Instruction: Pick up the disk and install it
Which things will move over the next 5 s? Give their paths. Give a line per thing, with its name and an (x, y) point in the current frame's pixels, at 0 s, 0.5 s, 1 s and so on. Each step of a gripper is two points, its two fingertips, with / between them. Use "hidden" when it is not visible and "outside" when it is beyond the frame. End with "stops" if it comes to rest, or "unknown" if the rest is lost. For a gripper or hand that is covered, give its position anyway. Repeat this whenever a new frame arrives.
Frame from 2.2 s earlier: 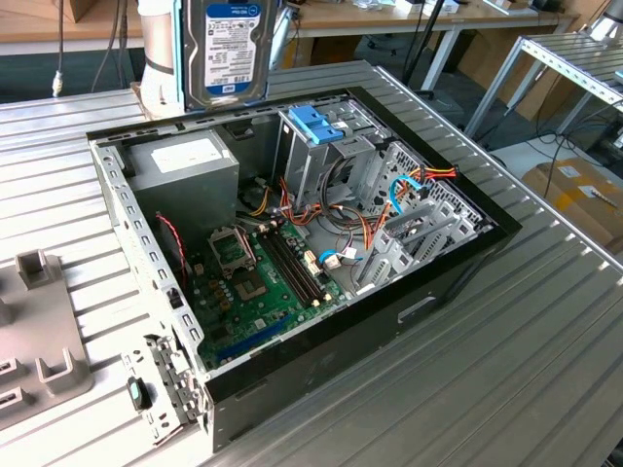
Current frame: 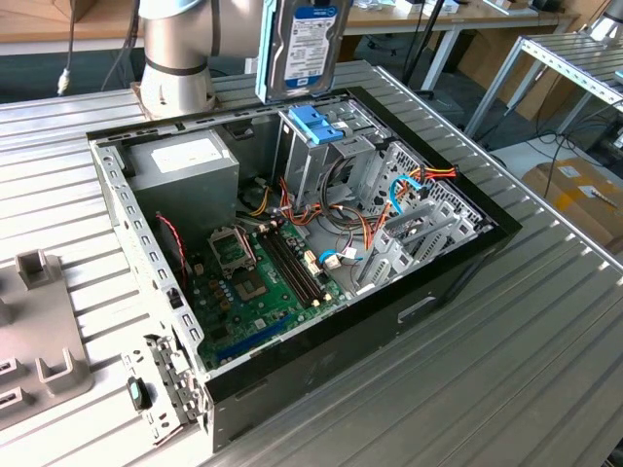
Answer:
hard disk in blue caddy: (305, 34) (322, 32) (336, 31) (341, 32) (344, 33) (347, 35) (350, 37) (352, 39) (356, 42) (362, 46) (368, 51)
gripper: outside/(320, 4) outside/(337, 4) outside/(354, 3) outside/(360, 3) outside/(360, 3) outside/(363, 5) outside/(368, 8) (358, 1)/(371, 11) (362, 4)/(375, 14) (367, 7)/(380, 18) (373, 12)/(386, 22)

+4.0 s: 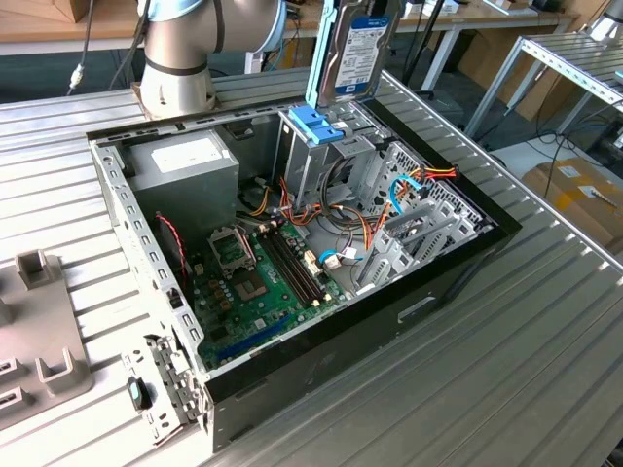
hard disk in blue caddy: (356, 42) (362, 46) (368, 51) (375, 57) (382, 63) (394, 74) (403, 82) (412, 90) (422, 98) (430, 106) (433, 109)
gripper: (362, 4)/(375, 14) (367, 7)/(380, 18) (373, 12)/(386, 22) (380, 17)/(394, 28) (388, 23)/(403, 34) (404, 34)/(419, 46) (414, 42)/(430, 54) (423, 49)/(440, 62) (434, 57)/(451, 70) (444, 64)/(461, 78) (447, 67)/(465, 80)

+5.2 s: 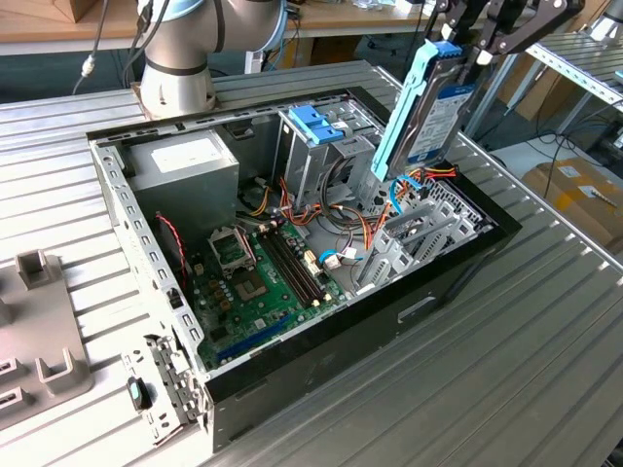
hard disk in blue caddy: (434, 110) (441, 116) (449, 123) (453, 132) (453, 143) (453, 150) (452, 156) (450, 161) (450, 165) (449, 167) (447, 170)
gripper: (448, 67)/(466, 81) (455, 73)/(473, 87) (466, 81)/(485, 96) (468, 88)/(487, 103) (470, 97)/(489, 112) (471, 109)/(490, 124) (468, 118)/(486, 133) (468, 122)/(485, 137) (467, 123)/(485, 137) (468, 125)/(485, 140) (466, 129)/(483, 144)

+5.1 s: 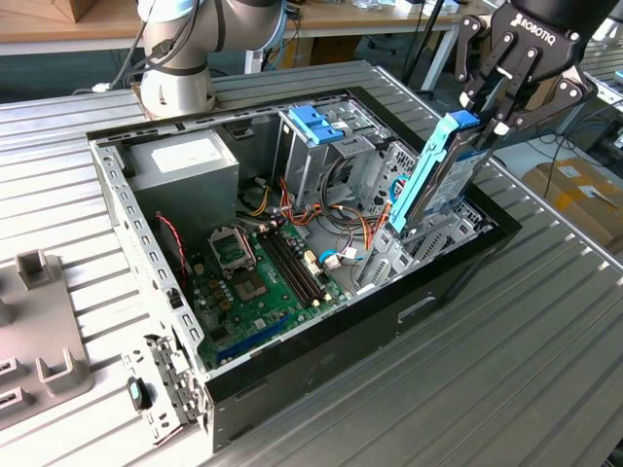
hard disk in blue caddy: (447, 170) (446, 171) (446, 172) (445, 173) (445, 174) (445, 174) (443, 176) (442, 178) (440, 180) (438, 183) (432, 192)
gripper: (466, 129)/(483, 144) (465, 130)/(482, 145) (464, 132)/(481, 146) (463, 133)/(480, 147) (463, 133)/(480, 148) (463, 134)/(480, 149) (463, 135)/(480, 149) (462, 135)/(479, 150) (460, 139)/(477, 153) (456, 145)/(473, 159) (451, 155)/(466, 169)

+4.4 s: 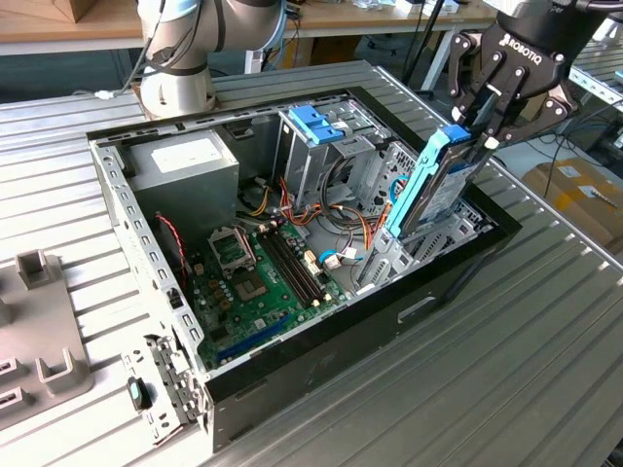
hard disk in blue caddy: (439, 181) (434, 190) (429, 198) (425, 204) (423, 209) (423, 210) (421, 214) (416, 222) (413, 226) stops
gripper: (457, 143)/(474, 157) (451, 153)/(467, 168) (446, 161)/(462, 176) (443, 168)/(458, 182) (440, 172)/(455, 186) (440, 172)/(455, 187) (435, 181)/(449, 195) (430, 190)/(444, 203) (426, 197)/(439, 210) stops

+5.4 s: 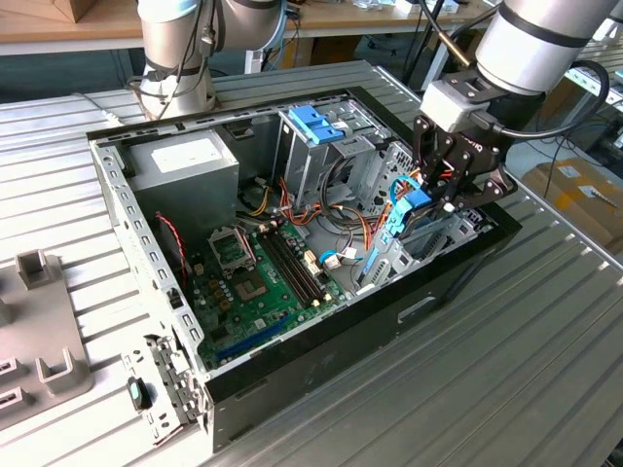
hard disk in blue caddy: (410, 231) (406, 237) (402, 243) stops

